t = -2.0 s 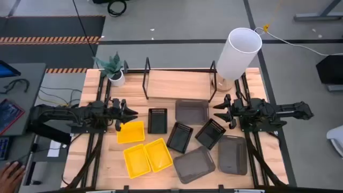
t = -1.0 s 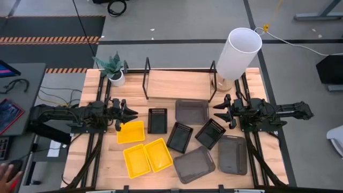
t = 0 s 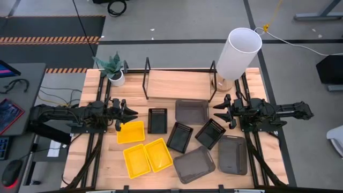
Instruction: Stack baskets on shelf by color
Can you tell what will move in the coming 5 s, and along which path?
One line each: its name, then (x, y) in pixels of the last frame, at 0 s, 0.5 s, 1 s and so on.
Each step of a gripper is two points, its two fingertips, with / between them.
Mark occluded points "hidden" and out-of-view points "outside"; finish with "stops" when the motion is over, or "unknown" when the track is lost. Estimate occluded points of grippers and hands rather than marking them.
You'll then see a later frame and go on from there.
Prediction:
robot's right gripper: (213, 114)/(212, 107) (213, 114)/(212, 107) (213, 114)/(212, 107) (213, 114)/(212, 107) (213, 114)/(212, 107) (214, 113)/(213, 106) (217, 114)/(214, 107) (209, 125)/(207, 118) (204, 141)/(202, 134) (199, 159)/(196, 151) (195, 169)/(192, 161)

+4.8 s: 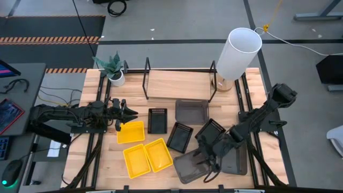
gray plastic basket: (194, 165) (194, 165) (194, 165) (194, 165) (194, 164) (196, 155) (196, 126) (196, 114) (195, 108) stops
robot's right gripper: (196, 165)/(193, 157) (194, 174)/(191, 166) (198, 183)/(194, 174) (197, 178)/(194, 171) (197, 176)/(196, 175) (197, 170)/(197, 170) (194, 138)/(194, 137) (192, 119)/(192, 119) (192, 118)/(192, 116) (190, 119)/(190, 117) (194, 122)/(194, 119)

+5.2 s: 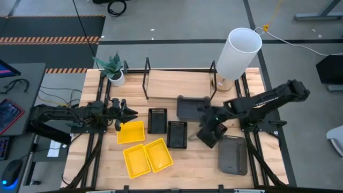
gray plastic basket: (233, 155) (233, 155) (233, 155) (233, 155) (233, 155) (226, 157) (215, 156) (213, 156) (213, 156) (213, 156) (210, 151)
robot's right gripper: (201, 131)/(200, 129) (220, 145)/(219, 142) (243, 151)/(239, 148) (247, 153)/(240, 150) (232, 154)/(225, 152) (214, 155)/(209, 154) (206, 146)/(202, 141) (215, 168)/(211, 162) (215, 175)/(210, 168) (213, 171)/(211, 168) (213, 171)/(213, 171)

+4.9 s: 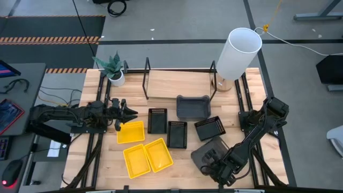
gray plastic basket: (212, 156) (205, 131) (198, 106) stops
robot's right gripper: (214, 171)/(213, 171) (207, 155)/(207, 155) (194, 118)/(194, 118) (190, 115)/(190, 115) (191, 118)/(191, 116) (193, 118)/(192, 114) (198, 120)/(197, 112) (194, 121)/(193, 113) (193, 120)/(192, 114) (196, 120)/(195, 114) (197, 119)/(197, 114)

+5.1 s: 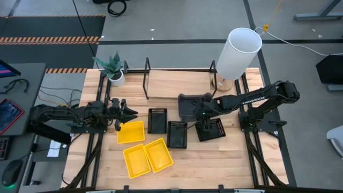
gray plastic basket: (195, 107) (192, 104) (190, 101) (191, 92) (191, 83) (193, 78) (196, 77) (197, 78) (197, 80) stops
gray plastic basket: (195, 106) (192, 103) (190, 99) (191, 90) (191, 82) (193, 77) (196, 76) (197, 77) (197, 78) stops
gray plastic basket: (195, 109) (192, 106) (190, 102) (191, 93) (191, 84) (193, 79) (196, 79) (197, 80) (197, 81) stops
robot's right gripper: (197, 118)/(197, 114) (198, 118)/(198, 117) (190, 111)/(190, 111) (189, 106)/(189, 105) (187, 97)/(187, 96) (188, 86)/(188, 86) (189, 83)/(190, 83) (186, 82)/(187, 82) (185, 82)/(186, 82) (187, 82)/(188, 82) (186, 78)/(192, 78)

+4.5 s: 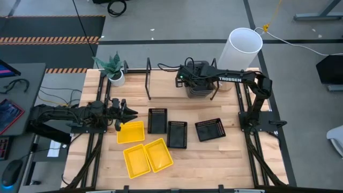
robot's right gripper: (187, 82)/(188, 82) (186, 78)/(192, 78) (180, 69)/(187, 66) (185, 70)/(191, 66) (185, 65)/(192, 61) (168, 79)/(171, 72) (163, 105)/(165, 97) (177, 120)/(178, 112) (175, 126)/(176, 119) (177, 126)/(177, 123) (182, 119)/(182, 119)

